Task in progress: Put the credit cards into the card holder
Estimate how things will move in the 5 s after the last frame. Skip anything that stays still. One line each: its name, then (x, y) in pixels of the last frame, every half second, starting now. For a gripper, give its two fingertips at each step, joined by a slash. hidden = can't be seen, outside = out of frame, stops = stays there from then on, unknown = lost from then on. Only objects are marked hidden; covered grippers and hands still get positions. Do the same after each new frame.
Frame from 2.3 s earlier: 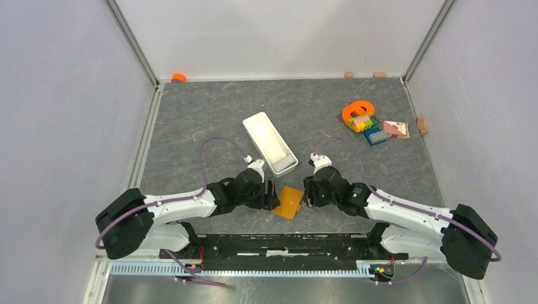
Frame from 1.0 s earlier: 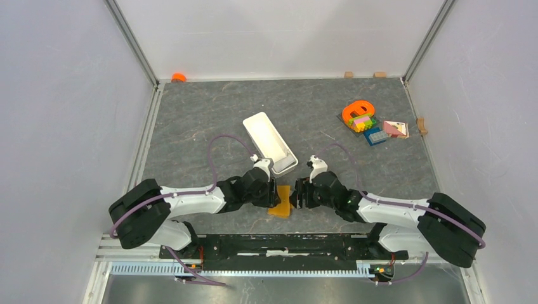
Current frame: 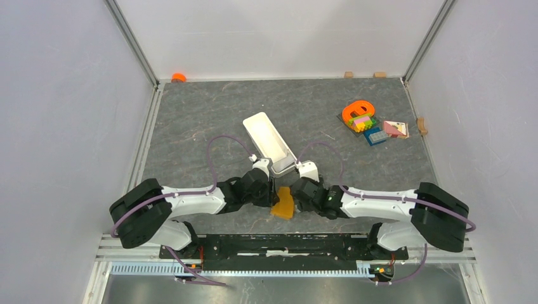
robot's left gripper: (271, 198)/(278, 199) (271, 199)/(282, 201) (279, 203)/(293, 207) (284, 204)/(293, 206) (275, 212)/(286, 213) (272, 205)/(284, 205) (280, 202)/(289, 201) stops
robot's right gripper: (298, 201)/(314, 196) (309, 208)/(321, 204) (306, 209)/(316, 208) (301, 211)/(308, 211) (297, 204)/(304, 204) (298, 201)/(307, 198) (298, 204)/(305, 201) (298, 203)/(303, 202) stops

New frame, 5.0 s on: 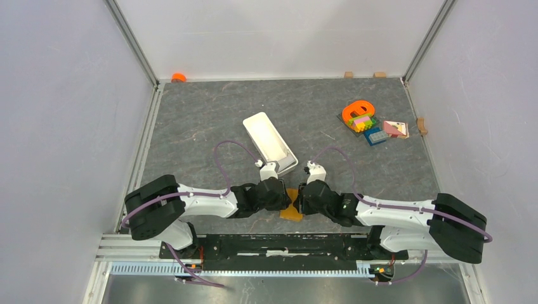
orange card holder: (293, 204) (293, 203) (293, 202) (293, 202) (293, 202) (292, 202) (291, 201) (292, 198) (293, 194) stops
robot's left gripper: (282, 201)/(290, 201) (283, 200)/(289, 200) (284, 199)/(288, 199) (284, 199)/(288, 199) (284, 199)/(287, 199) (284, 199)/(288, 199) (284, 199)/(287, 199) (283, 200)/(285, 199) (281, 206)/(285, 206) (270, 204)/(280, 203) (277, 199)/(286, 197)
robot's right gripper: (294, 203)/(299, 203) (294, 203)/(298, 202) (294, 201)/(297, 201) (294, 201)/(297, 200) (293, 202)/(294, 201) (293, 202)/(294, 201) (294, 200)/(294, 200) (293, 199)/(294, 199) (292, 191)/(293, 191) (293, 189)/(300, 185) (291, 194)/(298, 188)

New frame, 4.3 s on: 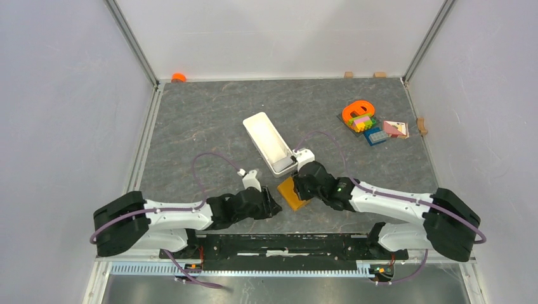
orange card holder: (294, 193) (294, 194) (294, 194) (295, 192) (296, 189) (297, 187) (297, 186) stops
robot's left gripper: (273, 208)/(281, 207) (272, 202)/(281, 200) (280, 197)/(288, 195) (282, 195)/(289, 193) (280, 190)/(286, 189) (282, 184)/(289, 182) (284, 182)/(291, 180) stops
robot's right gripper: (295, 189)/(300, 186) (293, 194)/(299, 189) (294, 192)/(299, 188) (295, 188)/(296, 187) (297, 187)/(297, 187) (297, 186)/(299, 184) (296, 186)/(302, 182) (299, 180)/(301, 179) stops

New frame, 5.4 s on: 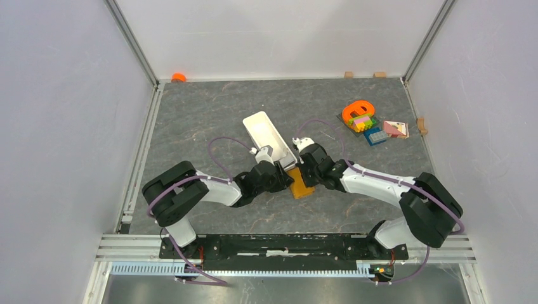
robot's left gripper: (287, 181)/(293, 180) (288, 181)/(293, 180) (289, 181)/(294, 180) (289, 181)/(294, 180) (289, 181)/(294, 179) (290, 180)/(294, 179) (289, 181)/(294, 180) (286, 180)/(291, 178) (279, 178)/(284, 177) (262, 181)/(270, 179) (258, 181)/(266, 179)
robot's right gripper: (305, 178)/(305, 178) (305, 179)/(305, 179) (307, 175)/(307, 175) (306, 175)/(306, 175) (304, 175)/(304, 175) (303, 176)/(303, 176) (301, 177)/(301, 177) (298, 177)/(298, 177) (297, 180)/(297, 180) (293, 184)/(296, 182) (293, 199)/(300, 194)

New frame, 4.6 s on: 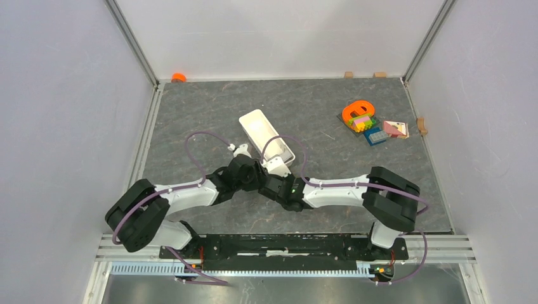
robot's left gripper: (260, 181)/(268, 179) (256, 181)/(265, 179) (267, 200)/(274, 198) (272, 199)/(279, 198) (273, 199)/(279, 197) stops
robot's right gripper: (290, 189)/(295, 186) (292, 198)/(298, 193) (291, 201)/(295, 197) (294, 198)/(297, 195) (294, 198)/(296, 196) (295, 197)/(296, 196) (295, 196)/(295, 196) (296, 196)/(296, 196) stops

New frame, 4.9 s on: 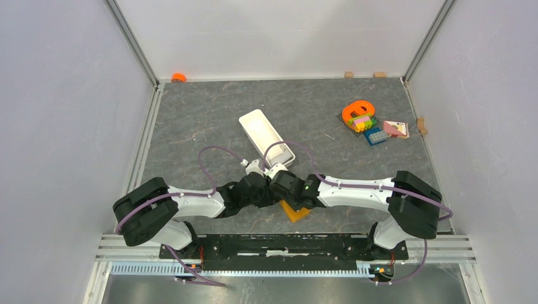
robot's left gripper: (277, 198)/(282, 197) (270, 201)/(279, 199) (280, 207)/(288, 205) stops

